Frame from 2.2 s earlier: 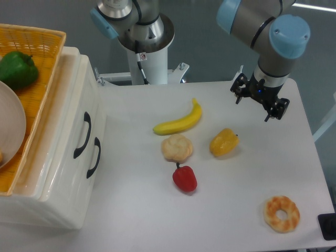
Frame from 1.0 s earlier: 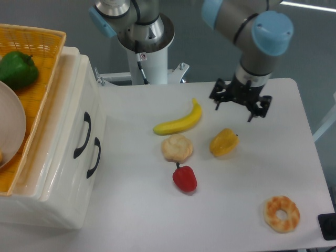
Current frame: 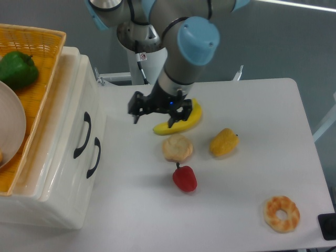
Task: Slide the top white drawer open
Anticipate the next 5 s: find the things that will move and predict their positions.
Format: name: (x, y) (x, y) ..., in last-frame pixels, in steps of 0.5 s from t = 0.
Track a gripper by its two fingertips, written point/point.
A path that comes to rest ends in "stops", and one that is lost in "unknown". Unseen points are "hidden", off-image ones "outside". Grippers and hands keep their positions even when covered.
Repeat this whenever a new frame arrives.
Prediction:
white drawer with black handle: (33, 134) (33, 134) (33, 134) (33, 134) (33, 134) (33, 134) (35, 134) (38, 135) (44, 135) (54, 136) (64, 136)
gripper: (165, 125)/(134, 121) (134, 134)/(102, 127) (118, 136)/(85, 129) (115, 138)/(83, 131) (115, 139)/(83, 131) (116, 141)/(85, 133) (120, 141)/(89, 134) (122, 141)/(91, 134) (129, 141)/(97, 135) (139, 141)/(108, 136) (149, 141)/(118, 137)

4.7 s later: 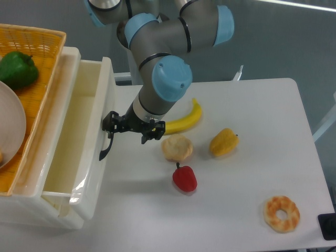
white drawer with black handle: (58, 136) (68, 137) (70, 137) (70, 137) (70, 137) (73, 137) (75, 137) (79, 137) (83, 137) (87, 138) (91, 138)
gripper: (143, 141)/(112, 136) (153, 141)/(122, 137) (158, 142)/(127, 138) (156, 139)/(126, 136) (152, 144)/(121, 140) (154, 145)/(124, 141) (158, 143)/(128, 139) (160, 143)/(129, 140) (163, 144)/(133, 141) (170, 143)/(140, 141) (178, 142)/(148, 140)

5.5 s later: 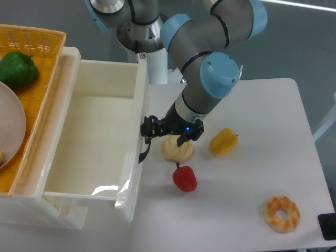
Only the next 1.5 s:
gripper: (177, 144)/(147, 141) (176, 146)/(147, 144) (179, 145)/(150, 142) (198, 140)/(168, 137)

